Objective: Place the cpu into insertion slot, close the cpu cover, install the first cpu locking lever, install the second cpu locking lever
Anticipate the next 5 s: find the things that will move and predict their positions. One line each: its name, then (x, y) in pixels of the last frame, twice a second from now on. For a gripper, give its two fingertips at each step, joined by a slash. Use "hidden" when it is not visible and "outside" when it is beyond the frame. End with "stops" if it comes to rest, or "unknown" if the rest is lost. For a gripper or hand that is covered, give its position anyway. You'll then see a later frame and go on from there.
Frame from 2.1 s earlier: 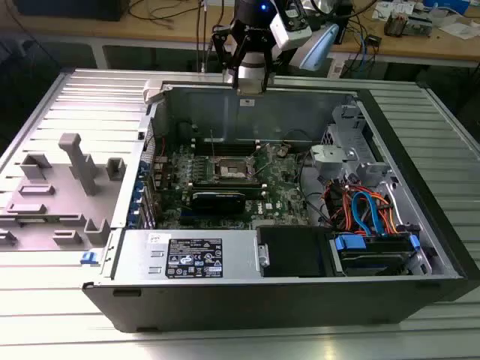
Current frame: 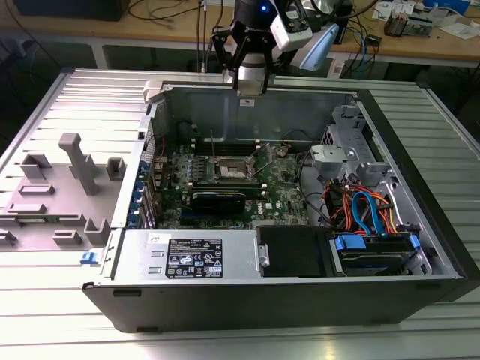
square metal CPU chip: (250, 88) (250, 90) (250, 91) (251, 92) (251, 93) (251, 93) (251, 94) (251, 97) stops
gripper: (262, 89)/(237, 87) (262, 91)/(237, 89) (262, 92)/(237, 91) (262, 93)/(237, 91) (262, 93)/(237, 91) (262, 93)/(237, 92) (263, 96)/(238, 94) (263, 99)/(238, 97) stops

